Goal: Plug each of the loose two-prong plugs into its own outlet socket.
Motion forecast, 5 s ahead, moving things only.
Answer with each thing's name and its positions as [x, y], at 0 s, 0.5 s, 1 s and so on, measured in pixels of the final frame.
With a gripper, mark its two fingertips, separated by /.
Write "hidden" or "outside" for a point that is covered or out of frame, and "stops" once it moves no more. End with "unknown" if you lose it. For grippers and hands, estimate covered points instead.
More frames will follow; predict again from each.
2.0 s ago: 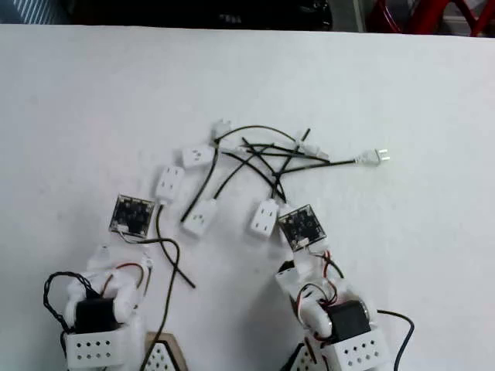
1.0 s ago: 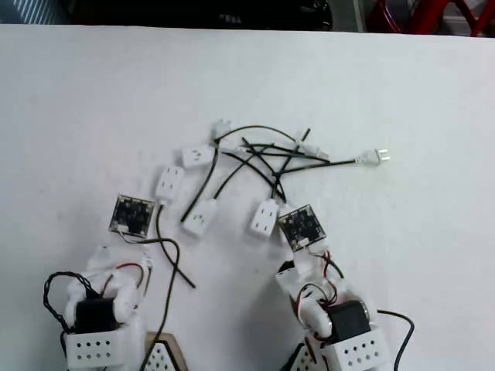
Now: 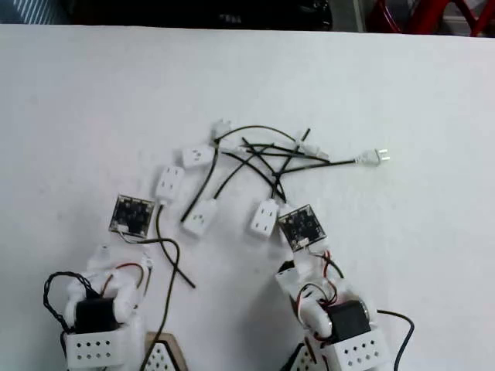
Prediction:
white two-prong plug with black cord: [309, 148] [309, 148] [309, 148] [309, 148] [309, 148] [308, 148] [306, 147] [306, 152] [314, 188] [316, 209] [316, 209]
left gripper: [130, 235]/[138, 237] [127, 225]/[135, 226] stops
right gripper: [292, 239]/[300, 236] [325, 232]/[333, 230] [329, 206]/[345, 207] [313, 172]/[334, 167] [295, 160]/[314, 146] [299, 158]/[315, 143] [303, 154]/[312, 143] [304, 158]/[313, 149] [309, 192]/[321, 184] [310, 214]/[325, 205] [309, 214]/[325, 204]

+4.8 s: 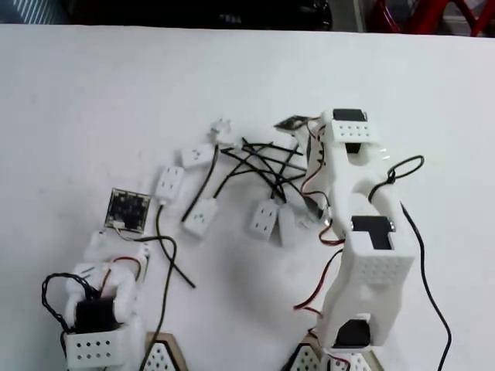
white two-prong plug with black cord: [316, 209] [316, 209] [312, 203] [292, 192] [256, 191] [206, 231] [199, 241] [232, 213] [262, 194] [274, 187] [275, 187]
left gripper: [127, 225]/[135, 226] [127, 225]/[135, 226] [127, 225]/[135, 226] [120, 207]/[135, 208] [115, 187]/[138, 187] [139, 168]/[164, 171] [176, 186]/[192, 206] [159, 187]/[181, 198] [149, 187]/[171, 195] [149, 182]/[170, 192] [153, 176]/[174, 187]
right gripper: [309, 214]/[326, 204] [310, 213]/[322, 205] [307, 208]/[319, 199] [287, 200]/[298, 193] [252, 201]/[263, 195] [201, 238]/[213, 229] [194, 245]/[205, 236] [224, 215]/[235, 207] [256, 195]/[266, 188] [268, 189]/[278, 182] [268, 189]/[278, 182]

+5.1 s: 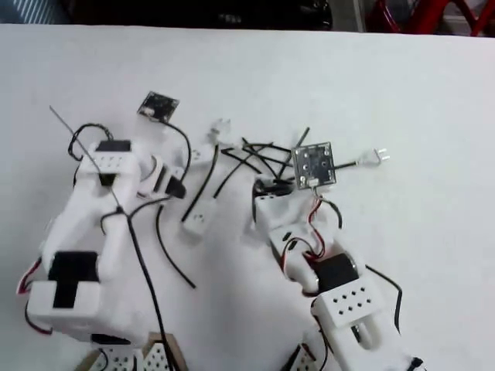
white two-prong plug with black cord: [275, 187] [275, 187] [275, 187] [275, 187] [251, 186] [193, 188] [182, 190] [176, 191] stops
white outlet socket with black cord: [169, 185] [162, 182] [157, 199] [163, 204] stops
left gripper: [155, 177]/[176, 189] [155, 175]/[172, 190] [152, 190]/[167, 206] [151, 189]/[169, 206] [117, 181]/[136, 192] [73, 195]/[93, 194] [63, 204]/[83, 200] [59, 207]/[79, 202] stops
right gripper: [268, 189]/[278, 182] [268, 189]/[278, 182] [268, 189]/[278, 182] [268, 189]/[278, 182] [245, 188]/[254, 180] [189, 192]/[197, 182] [178, 194]/[187, 185] [172, 196]/[180, 186] stops

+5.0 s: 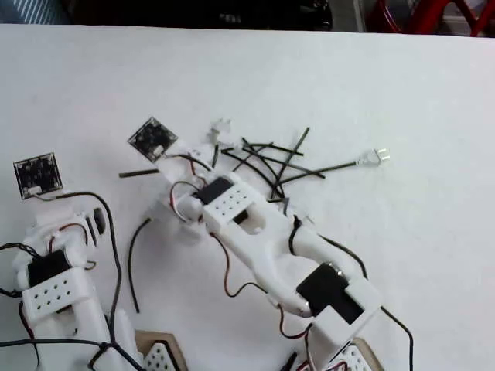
white two-prong plug with black cord: [172, 192] [173, 195] [185, 170] [205, 128] [251, 81] [294, 84] [298, 85] stops
white outlet socket with black cord: [166, 205] [167, 206] [178, 180] [194, 136] [237, 84] [281, 92] [287, 96] stops
right gripper: [169, 197]/[177, 188] [169, 199]/[178, 190] [181, 174]/[190, 166] [200, 132]/[211, 123] [246, 84]/[257, 78] [287, 85]/[304, 80] [290, 84]/[311, 80] [279, 113]/[300, 109] [267, 151]/[287, 146] [282, 192]/[302, 187] [288, 216]/[303, 209]

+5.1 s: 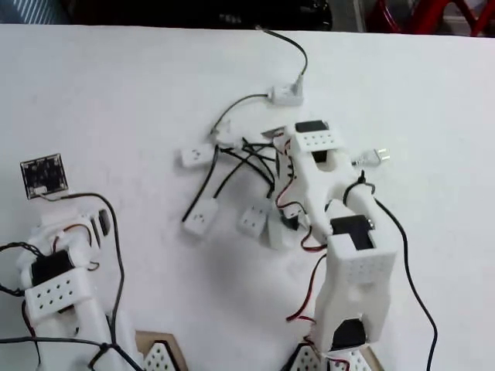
white two-prong plug with black cord: [295, 216] [311, 201] [328, 185] [329, 214] [329, 214] [329, 216] [335, 215] [336, 211] [353, 192] [371, 172] [326, 209]
right gripper: [288, 220]/[302, 213] [305, 206]/[319, 198] [322, 191]/[335, 184] [322, 215]/[338, 207] [314, 224]/[334, 214] [323, 222]/[338, 213] [329, 220]/[341, 211] [330, 216]/[342, 208] [347, 198]/[360, 192] [364, 180]/[378, 176] [320, 209]/[335, 205]

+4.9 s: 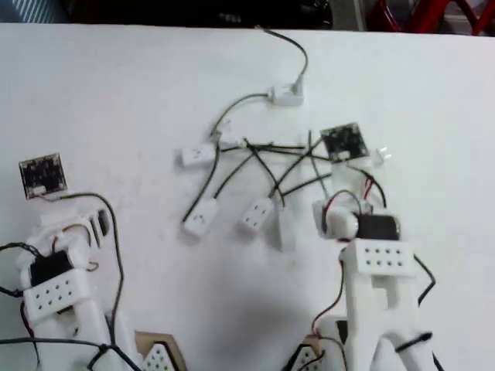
white two-prong plug with black cord: [329, 204] [314, 227] [316, 227] [316, 227] [316, 227] [318, 221] [304, 204] [282, 183] [236, 190] [222, 200] [231, 208]
left gripper: [63, 207]/[84, 203] [63, 207]/[84, 203] [63, 207]/[84, 203] [63, 207]/[84, 203] [63, 207]/[84, 203] [63, 207]/[84, 203] [71, 200]/[92, 197] [84, 189]/[107, 187] [141, 165]/[177, 171] [178, 160]/[215, 171] [191, 165]/[226, 178]
right gripper: [323, 205]/[337, 202] [308, 225]/[326, 220] [308, 229]/[327, 223] [308, 230]/[327, 224] [310, 230]/[325, 225] [311, 224]/[325, 219] [298, 208]/[311, 203] [275, 188]/[288, 184] [228, 190]/[242, 184] [211, 197]/[226, 190] [215, 205]/[231, 192]

